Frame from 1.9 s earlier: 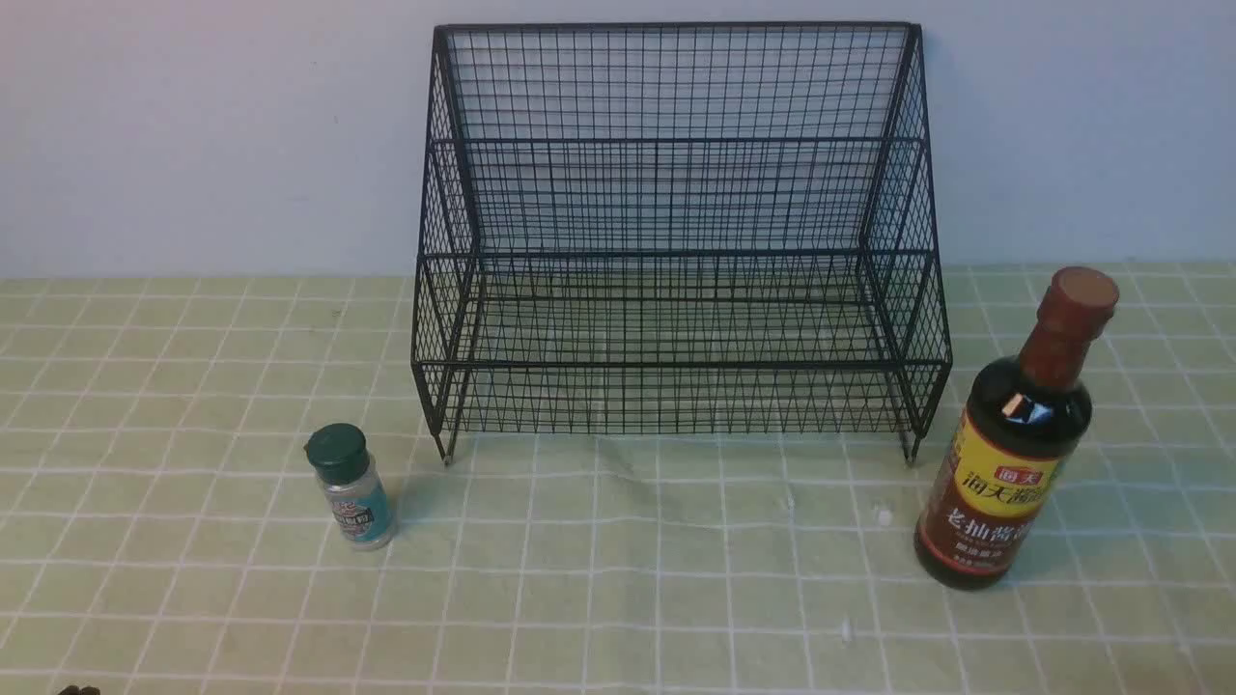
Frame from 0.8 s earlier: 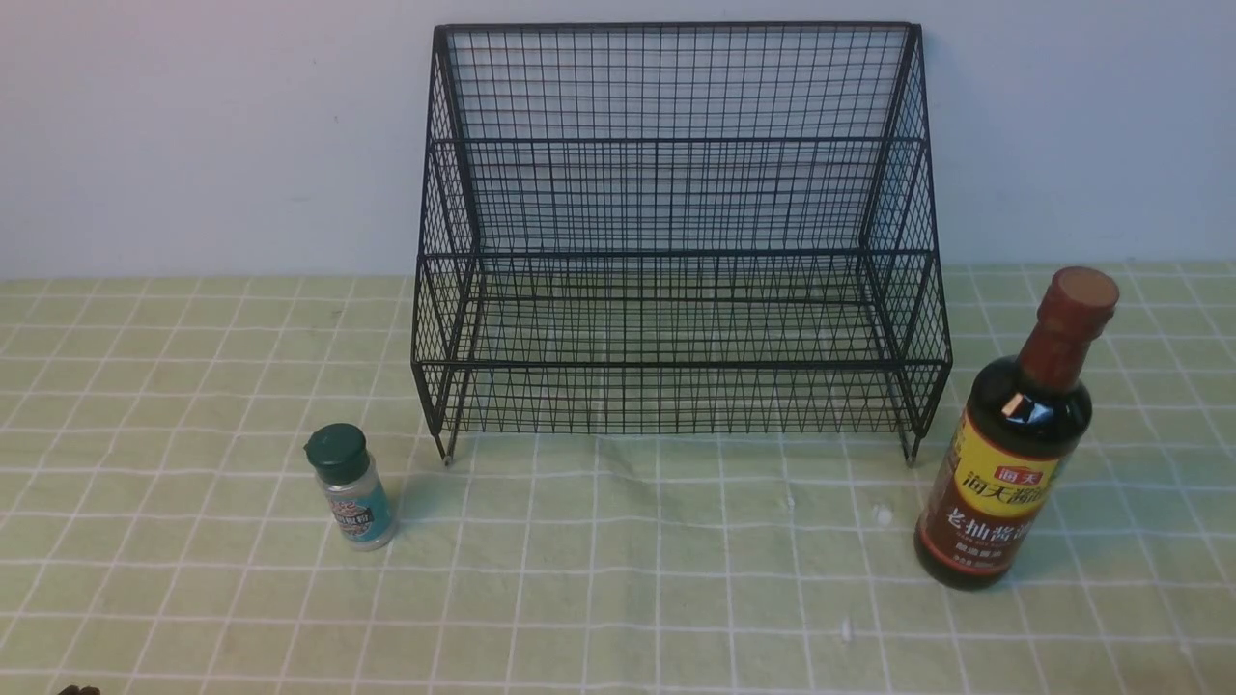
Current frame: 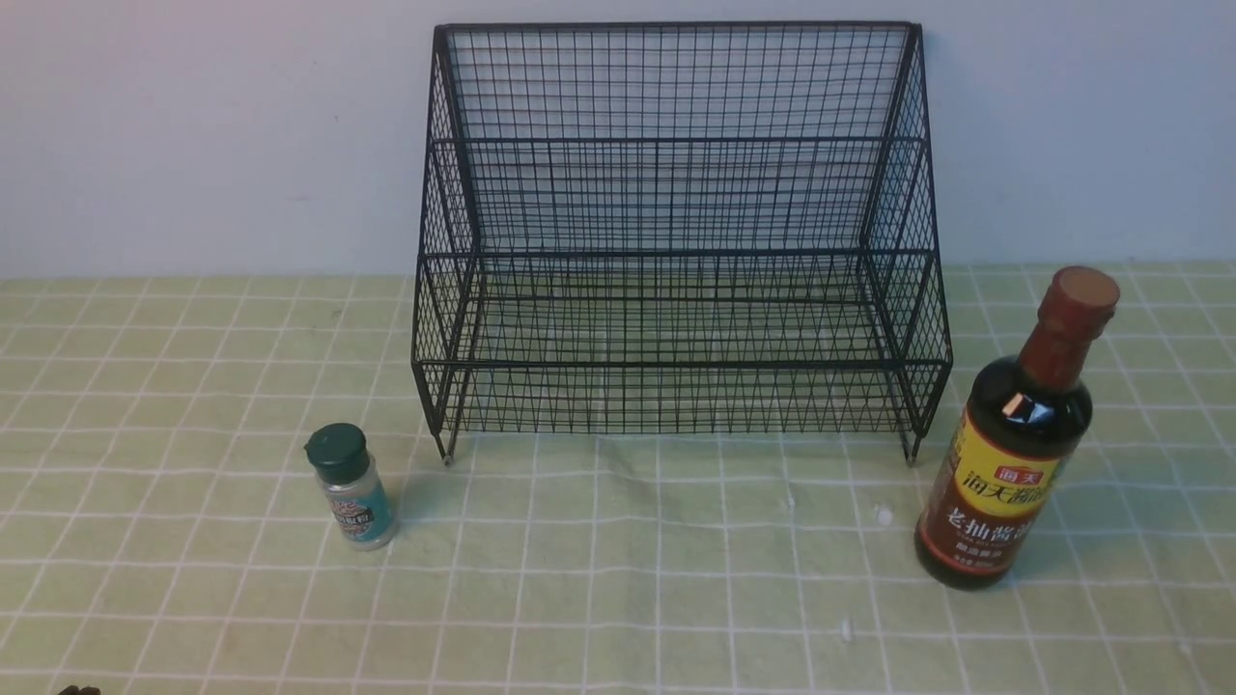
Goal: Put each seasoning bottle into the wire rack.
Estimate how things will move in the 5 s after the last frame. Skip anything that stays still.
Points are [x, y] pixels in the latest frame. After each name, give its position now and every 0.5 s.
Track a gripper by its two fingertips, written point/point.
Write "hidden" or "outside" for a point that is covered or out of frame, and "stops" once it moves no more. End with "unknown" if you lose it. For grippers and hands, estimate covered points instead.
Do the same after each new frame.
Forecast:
dark soy sauce bottle: [1010, 444] [1010, 444] [1010, 444] [1010, 444] [1010, 444] [1009, 426] [1005, 334] [1000, 243] [982, 179] [910, 224] [880, 276]
robot's right gripper: outside outside [1175, 150]/[1208, 150] [1027, 274]/[1143, 258] [975, 318]/[1073, 311] [1001, 359]/[1092, 348] [1031, 351]/[1079, 342] [1156, 111]/[1217, 99] [1016, 45]/[1066, 37] [937, 104]/[980, 95] [885, 167]/[923, 158]

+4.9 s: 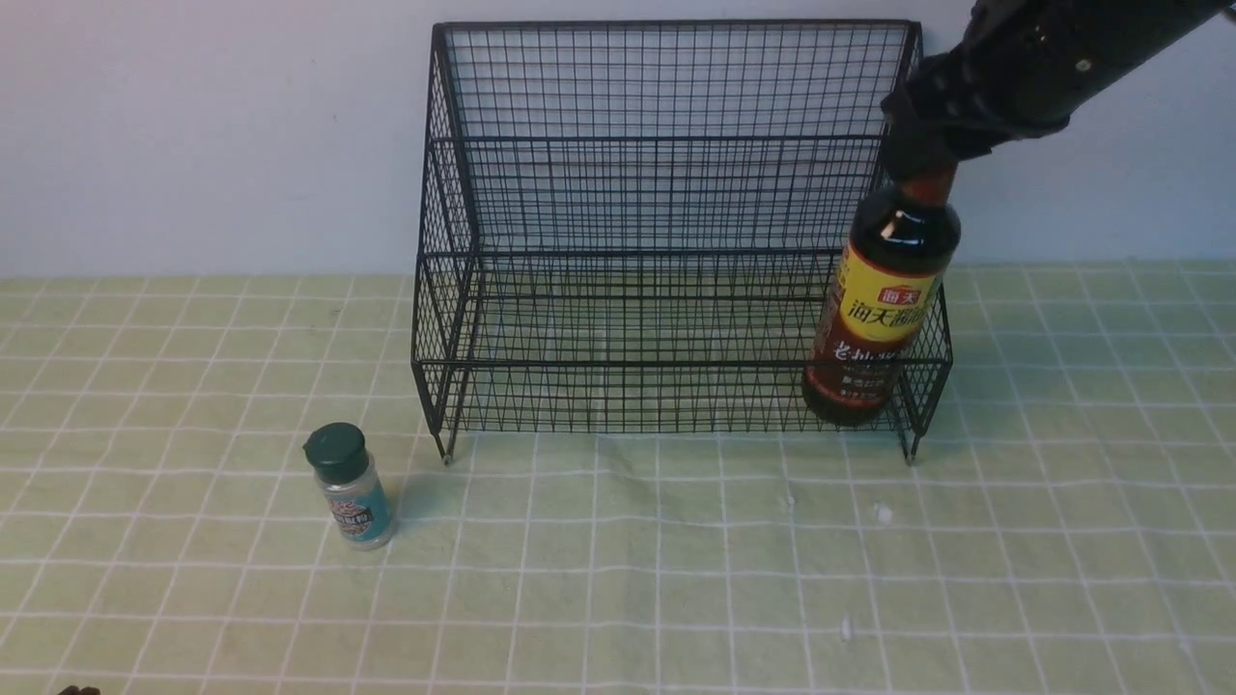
robot's left gripper: outside outside outside outside outside outside outside outside outside [12, 593]/[12, 593] outside
robot's right gripper: [895, 166]/[934, 156] [877, 129]/[933, 117] outside outside outside outside outside stops

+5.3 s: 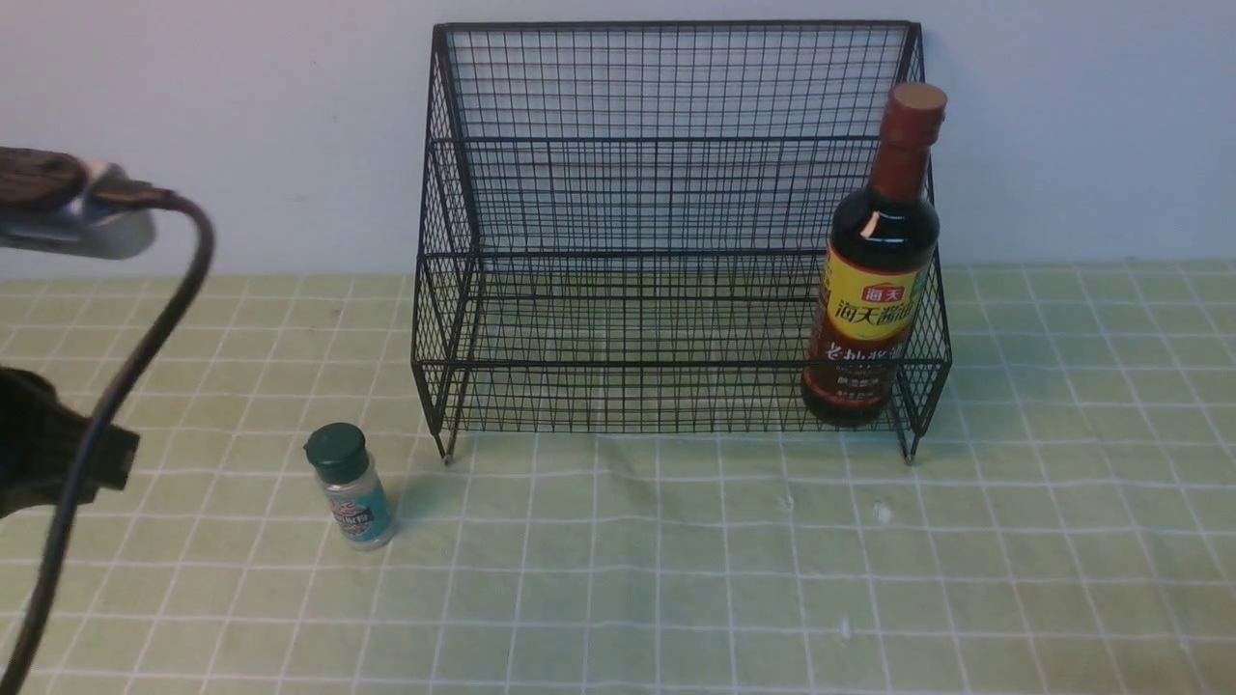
small green-capped spice jar: [350, 485] [350, 485] [350, 485] [350, 485] [308, 457] [342, 376] [445, 274] [492, 293] [501, 314] [505, 329] [509, 343]
robot's left gripper: [87, 474]/[87, 474] [269, 460]/[269, 460] [291, 411]/[355, 438] [318, 445]/[390, 476] [311, 470]/[356, 490] [231, 277]/[292, 294] [423, 211]/[477, 221] [487, 280]/[535, 294] [498, 331]/[543, 344] [483, 312]/[554, 335] [380, 63]/[386, 65]

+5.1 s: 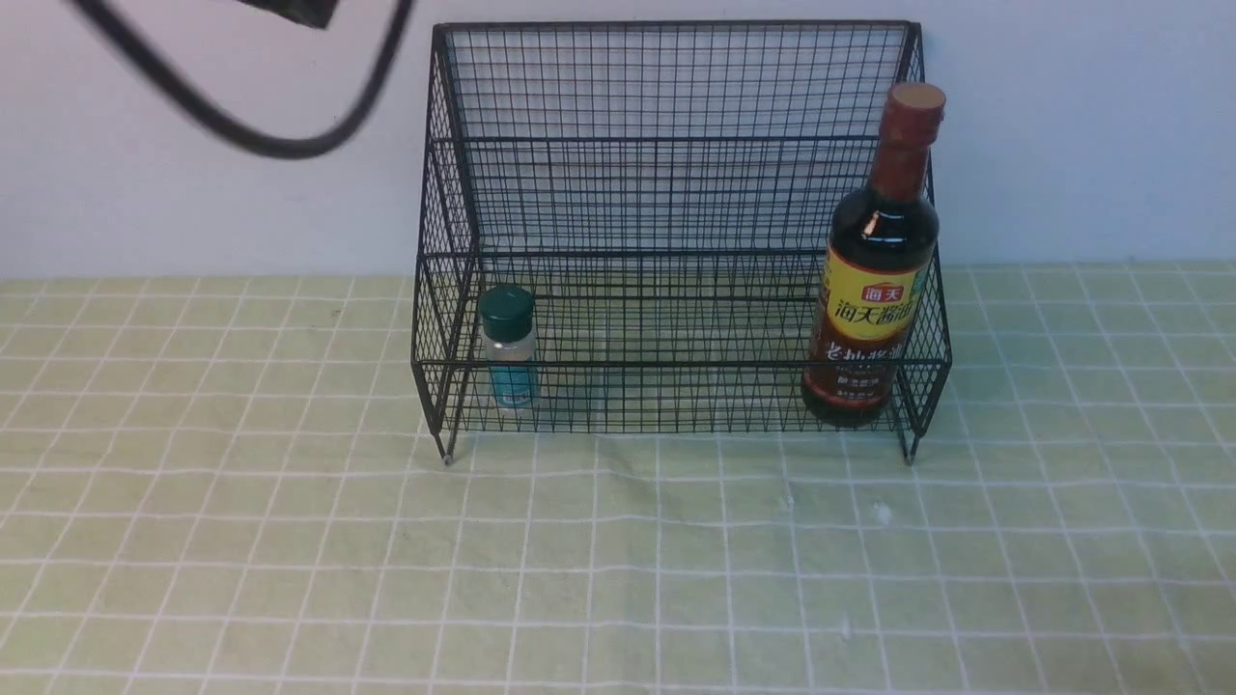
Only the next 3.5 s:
robot's left gripper: [340, 18]/[341, 19] [36, 50]/[36, 50] outside outside outside stops

